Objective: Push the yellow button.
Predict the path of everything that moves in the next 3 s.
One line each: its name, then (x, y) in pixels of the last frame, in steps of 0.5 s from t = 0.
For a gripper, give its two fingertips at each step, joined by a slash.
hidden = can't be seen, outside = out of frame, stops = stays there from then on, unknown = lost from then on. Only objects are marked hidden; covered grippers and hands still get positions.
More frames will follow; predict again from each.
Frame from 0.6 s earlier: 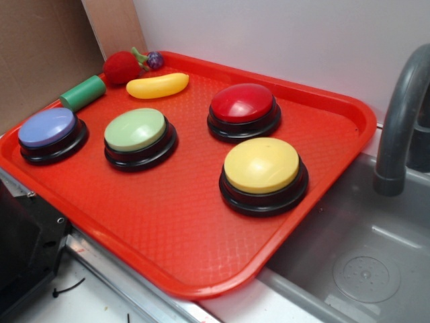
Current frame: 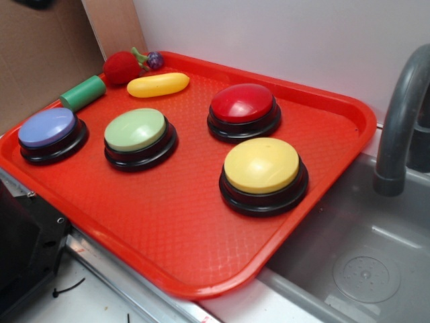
robot's right gripper: (45, 13)/(74, 27) (282, 126)/(294, 167) (264, 154)/(263, 198) (235, 150)/(236, 191) (225, 108)/(231, 151) (213, 94)/(223, 135) (206, 80)/(217, 117)

